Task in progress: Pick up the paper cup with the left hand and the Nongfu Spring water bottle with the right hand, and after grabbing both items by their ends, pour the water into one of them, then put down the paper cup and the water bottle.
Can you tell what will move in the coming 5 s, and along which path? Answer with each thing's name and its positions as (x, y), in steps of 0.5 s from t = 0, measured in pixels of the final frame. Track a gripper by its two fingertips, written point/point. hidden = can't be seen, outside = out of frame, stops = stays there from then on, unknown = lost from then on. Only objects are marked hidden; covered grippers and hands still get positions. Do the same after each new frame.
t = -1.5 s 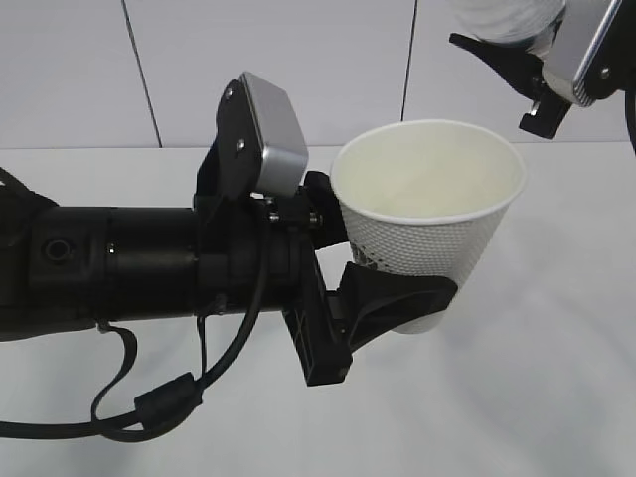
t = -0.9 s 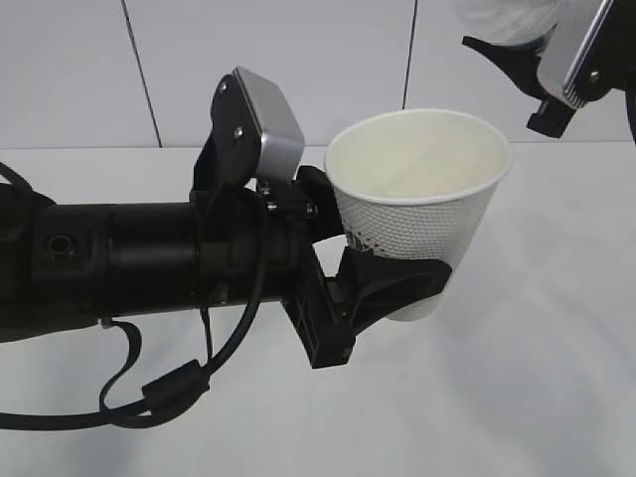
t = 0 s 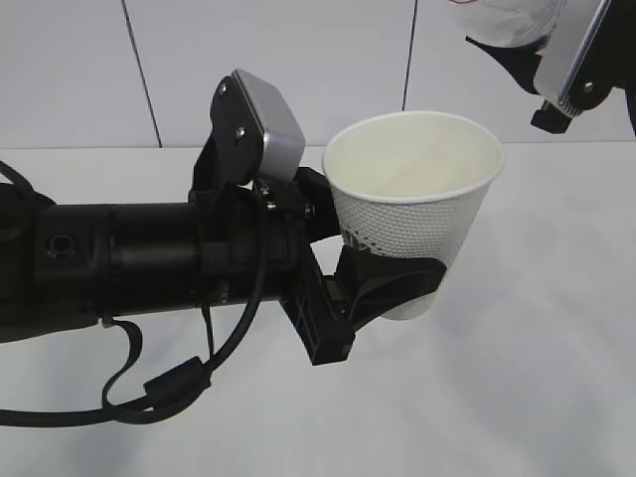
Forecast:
white paper cup: (410, 206) (411, 206) (412, 206) (412, 205) (412, 202) (411, 200) (410, 197) (408, 195) stops
robot's left gripper: (395, 220)/(433, 271) (395, 220)/(433, 271) (395, 219)/(433, 271) (396, 218)/(432, 272) (396, 216)/(433, 269) (394, 213)/(433, 265) (395, 213)/(432, 264) (393, 210)/(432, 260) stops
robot's right gripper: (475, 28)/outside (479, 24)/outside (479, 21)/outside (480, 20)/outside stops

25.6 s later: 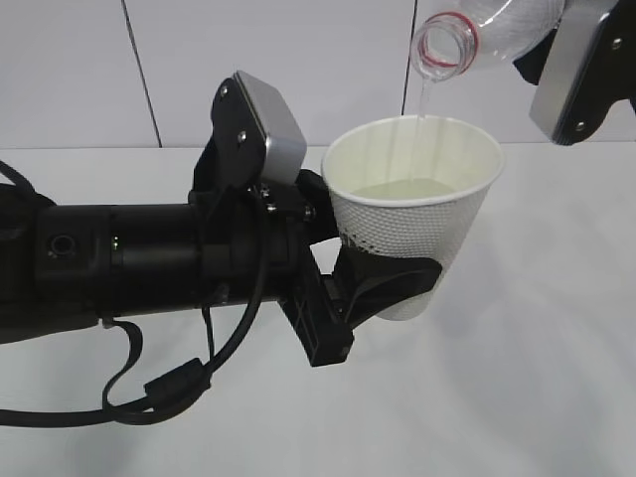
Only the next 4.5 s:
clear plastic water bottle: (496, 23) (496, 23) (496, 23) (496, 23) (496, 23) (501, 18) (505, 12) (511, 7) (522, 4) (522, 3)

